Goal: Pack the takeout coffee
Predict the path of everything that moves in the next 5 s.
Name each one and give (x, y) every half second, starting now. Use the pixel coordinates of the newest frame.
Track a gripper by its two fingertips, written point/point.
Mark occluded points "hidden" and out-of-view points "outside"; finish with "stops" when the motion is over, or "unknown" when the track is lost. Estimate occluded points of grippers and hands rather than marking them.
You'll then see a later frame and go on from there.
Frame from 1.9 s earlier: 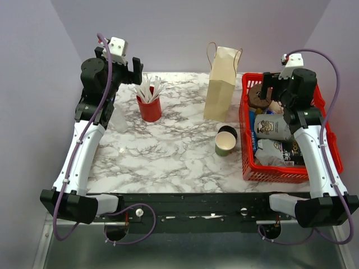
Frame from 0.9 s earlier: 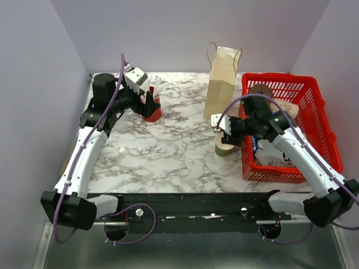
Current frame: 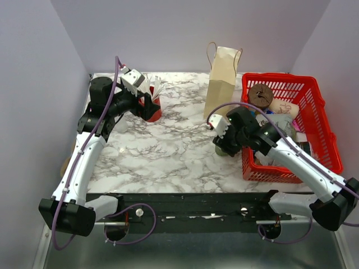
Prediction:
green paper cup: (225, 144) (225, 144) (225, 144) (218, 146) (192, 144) (183, 146) stops
red plastic basket of groceries: (289, 128) (301, 124) stops
robot's left gripper: (145, 94)/(160, 106) (147, 94)/(162, 104) (148, 94)/(162, 105) (146, 95)/(161, 106) (137, 89)/(154, 101) (133, 92)/(151, 103) (136, 92)/(153, 102) (142, 94)/(157, 102) stops
robot's right gripper: (224, 150)/(229, 140) (239, 152)/(246, 142) (228, 152)/(230, 140) (221, 150)/(221, 150) (193, 148)/(193, 148) (186, 152)/(186, 151) (199, 145)/(197, 138) (220, 142)/(223, 138) (220, 138)/(222, 135) stops

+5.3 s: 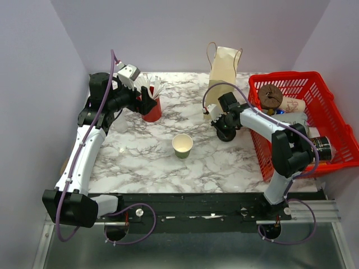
black cup lid: (226, 132) (218, 128) (203, 124) (191, 129) (182, 137) (179, 133) (179, 136) (181, 138) (185, 138) (190, 136) (186, 138)
robot's left gripper: (142, 94)/(157, 102) (155, 101)/(164, 120) (181, 117)/(179, 139) (162, 113)/(171, 133) (158, 122)/(170, 138) (159, 124)/(171, 139) (160, 125)/(173, 139) (161, 128)/(173, 142) stops
robot's right gripper: (222, 137)/(222, 137) (222, 135)/(222, 135) (205, 127)/(205, 127) (196, 128)/(196, 128) (184, 140)/(184, 140) (180, 134)/(180, 134) (181, 136)/(181, 136) (183, 137)/(183, 137) (186, 137)/(186, 137) (188, 137)/(188, 137) (185, 137)/(185, 137)

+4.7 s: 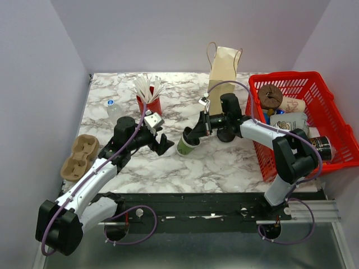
green paper cup: (187, 143) (182, 146) stops
black cup lid: (190, 136) (182, 140) (181, 140) (181, 143) (182, 142) (182, 141) (181, 141) (182, 140) (181, 141) stops
robot's left gripper: (163, 129)/(174, 143) (163, 129)/(174, 143) (166, 131)/(175, 148) (165, 131)/(175, 145) (163, 134)/(175, 143) (162, 137)/(175, 145) (162, 138)/(175, 146) (162, 137)/(175, 146) (163, 137)/(175, 146) stops

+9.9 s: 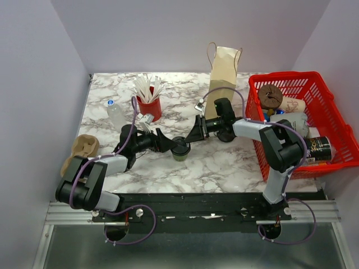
robot's left gripper: (168, 141)/(177, 143) (168, 140)/(177, 142) (171, 137)/(179, 141) (166, 128)/(174, 131) (164, 130)/(173, 131) (164, 131)/(172, 132) (164, 132)/(172, 132) (164, 132)/(172, 132) (164, 133)/(172, 133) (165, 134)/(173, 134) (164, 136)/(172, 135)
robot's right gripper: (185, 141)/(187, 142) (185, 142)/(188, 142) (187, 138)/(190, 132) (184, 147)/(183, 131) (184, 149)/(181, 131) (183, 150)/(179, 132) stops

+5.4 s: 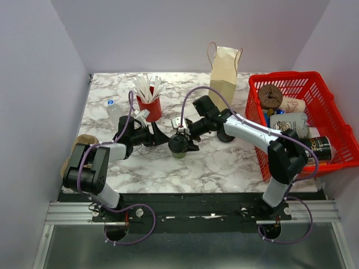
green paper cup: (178, 146) (178, 146) (178, 147) (178, 146) (176, 145) (174, 144) (172, 142) (170, 141) stops
black cup lid: (178, 143) (178, 143) (178, 144) (178, 144) (176, 143) (174, 141) (172, 139) (170, 138) stops
robot's left gripper: (163, 140)/(171, 139) (163, 141)/(171, 139) (160, 135)/(169, 134) (160, 136)/(169, 135) (160, 136)/(168, 136) (158, 136)/(167, 135) (157, 136)/(165, 134) (158, 135)/(164, 132) (160, 139)/(165, 135) (161, 139)/(165, 134) (160, 135)/(165, 131)
robot's right gripper: (182, 151)/(177, 135) (181, 152)/(177, 134) (182, 151)/(179, 135) (181, 151)/(178, 135) (180, 151)/(177, 134) (176, 148)/(175, 132) (175, 147)/(174, 132) (172, 144)/(172, 131) (171, 144)/(171, 131) (171, 145)/(171, 133) (171, 145)/(172, 133)

